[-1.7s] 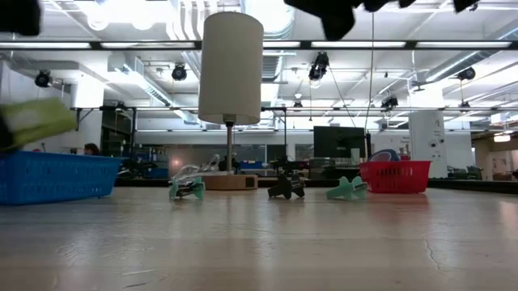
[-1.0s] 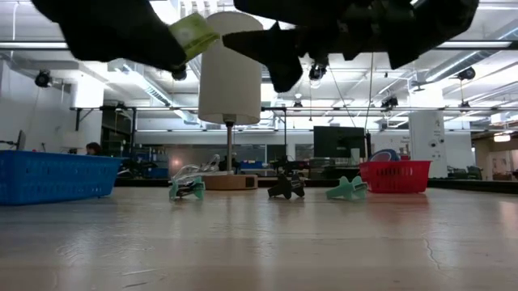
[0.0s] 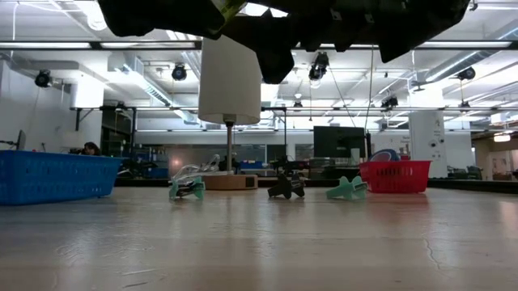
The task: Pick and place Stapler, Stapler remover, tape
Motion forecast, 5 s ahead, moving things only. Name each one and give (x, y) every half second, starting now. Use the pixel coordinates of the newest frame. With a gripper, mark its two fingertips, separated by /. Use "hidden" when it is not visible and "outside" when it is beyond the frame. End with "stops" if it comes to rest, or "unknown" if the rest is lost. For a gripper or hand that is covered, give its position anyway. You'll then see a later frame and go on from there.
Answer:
yellow-green tape pack: (227, 4) (231, 5) (286, 32) (498, 74) hidden hidden hidden hidden hidden hidden hidden
robot's left gripper: (219, 32)/(221, 26) (219, 34)/(222, 27) (218, 38)/(222, 24) (223, 35)/(227, 26) (236, 45)/(243, 41) (236, 53)/(243, 49) (238, 57)/(246, 53) (239, 58)/(247, 54) (246, 70)/(254, 66) (246, 74)/(254, 71) (243, 84)/(250, 80)
robot's right gripper: outside/(218, 22) (224, 2)/(222, 7) (257, 20)/(255, 27) outside/(514, 82) outside outside outside outside (495, 62)/(494, 63) outside (409, 35)/(409, 35)

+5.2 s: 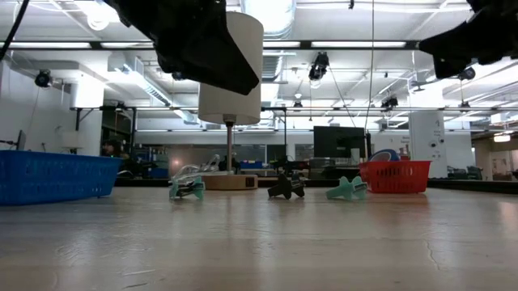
mint green staple remover: (187, 188) (187, 188) (187, 188) (187, 188) (187, 188) (187, 188) (187, 188) (180, 188) (156, 171) (102, 145) (72, 138)
robot's left gripper: (246, 86)/(253, 81) (251, 94)/(258, 89) (226, 128)/(232, 130) (166, 156)/(157, 165) (186, 155)/(172, 165) (180, 168)/(168, 176) (180, 175)/(171, 182) (178, 176)/(177, 177) (168, 156)/(167, 156) (101, 115)/(101, 115) (61, 147)/(61, 147)
robot's right gripper: (419, 47)/(419, 47) (435, 66)/(435, 66) (413, 84)/(413, 84) stops

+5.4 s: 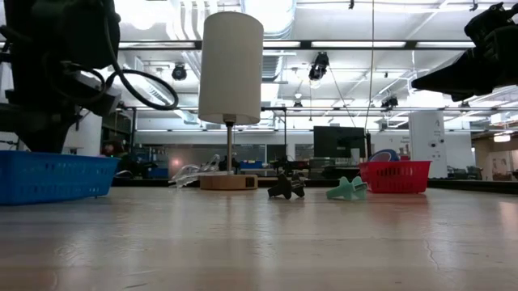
robot's left gripper: (56, 158)/(54, 159) (101, 123)/(95, 129) (243, 67)/(242, 70) (266, 124)/(263, 132) (285, 159)/(282, 167) (285, 162)/(283, 168) (282, 166)/(281, 171) (282, 171)/(280, 175) (289, 170)/(288, 174) (288, 173)/(287, 173) (282, 176)/(282, 177)

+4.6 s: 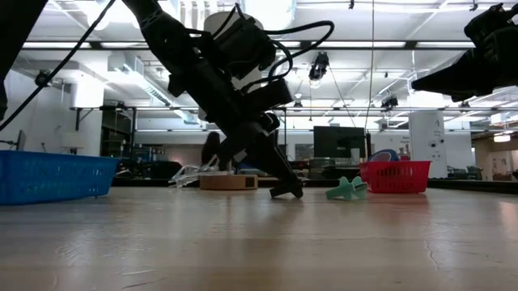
black staple remover: (287, 188) (276, 189) (216, 170) hidden hidden hidden hidden hidden hidden hidden hidden
robot's left gripper: (288, 173)/(288, 173) (276, 177)/(276, 177) (220, 153)/(220, 153) (136, 110)/(136, 110) (72, 126)/(72, 126) (65, 143)/(63, 145) (184, 58)/(186, 55) (259, 78)/(260, 77) (306, 116)/(306, 117) (342, 151)/(344, 158) (339, 169)/(339, 178)

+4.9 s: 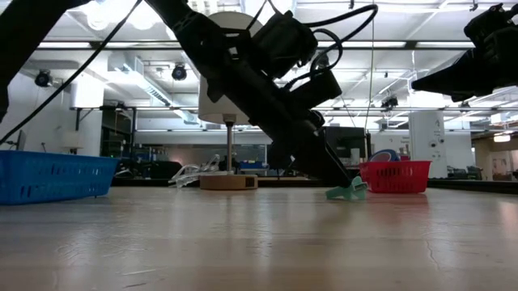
mint green staple remover: (347, 189) (345, 190) (343, 191) (338, 189) (331, 187) (329, 187) (329, 188) (328, 190) (328, 188) (328, 189) (333, 186)
robot's left gripper: (339, 169)/(340, 177) (339, 171)/(339, 177) (341, 172)/(341, 173) (337, 180)/(337, 180) (331, 154)/(331, 155) (322, 158)/(323, 161) (329, 157)/(335, 167) (323, 161)/(331, 173) (325, 155)/(334, 166) (325, 168)/(330, 174) (326, 170)/(326, 170)

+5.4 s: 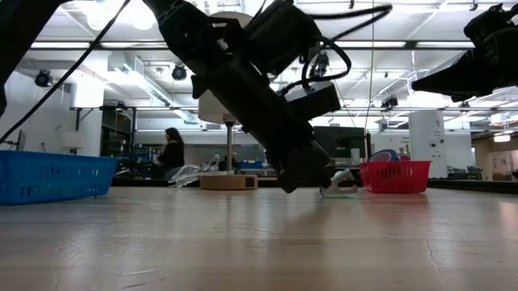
mint green staple remover: (338, 185) (338, 185) (338, 185) (337, 185) (334, 185) (315, 185) (238, 167) (156, 150) (84, 142) (75, 142) hidden
robot's left gripper: (321, 173)/(321, 173) (323, 161)/(329, 163) (316, 160)/(326, 165) (324, 172)/(334, 175) (325, 176)/(327, 177) (302, 178)/(303, 179) (235, 162)/(234, 162) (147, 124)/(147, 124) (80, 131)/(79, 130) (55, 138)/(55, 137) (76, 135)/(77, 132)

